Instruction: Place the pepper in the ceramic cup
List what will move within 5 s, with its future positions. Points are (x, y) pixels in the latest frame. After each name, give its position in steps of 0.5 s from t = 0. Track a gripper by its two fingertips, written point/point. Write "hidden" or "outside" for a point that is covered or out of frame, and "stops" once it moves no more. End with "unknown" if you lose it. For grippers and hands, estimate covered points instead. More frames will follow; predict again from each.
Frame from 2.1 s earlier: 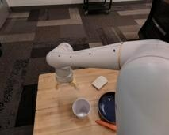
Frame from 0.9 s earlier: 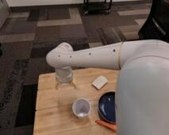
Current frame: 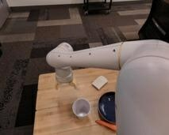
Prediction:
robot's right gripper: (60, 88)/(76, 86) (60, 88)/(76, 86) (60, 88)/(76, 86) (60, 88)/(76, 86) (60, 88)/(76, 86) (60, 88)/(76, 86) (60, 88)/(76, 86) (60, 88)/(76, 86) (60, 88)/(76, 86) (61, 88)/(77, 86) (65, 89)/(81, 85)

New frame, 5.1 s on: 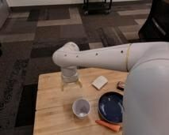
robot's right gripper: (66, 89)/(82, 85) (74, 91)/(87, 82) (80, 93)/(89, 81) (83, 93)/(91, 81) (83, 93)/(91, 81) (83, 93)/(91, 81) (86, 94)/(94, 82) (91, 96)/(98, 83) (97, 99)/(103, 86) (98, 103)/(102, 89) (96, 107)/(96, 93)

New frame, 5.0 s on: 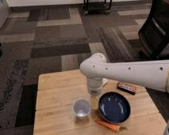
robot's right gripper: (96, 107)/(96, 93) (94, 110)/(91, 95) (94, 110)/(91, 95) (94, 110)/(91, 95) (94, 110)/(91, 95) (94, 110)/(91, 95) (100, 110)/(95, 95) (102, 110)/(95, 97) (102, 110)/(95, 97) stops

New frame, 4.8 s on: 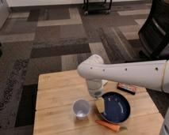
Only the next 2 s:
robot's right gripper: (102, 110)/(95, 97) (99, 112)/(92, 97) (99, 119)/(92, 102) (100, 121)/(92, 104) (100, 121)/(92, 105)

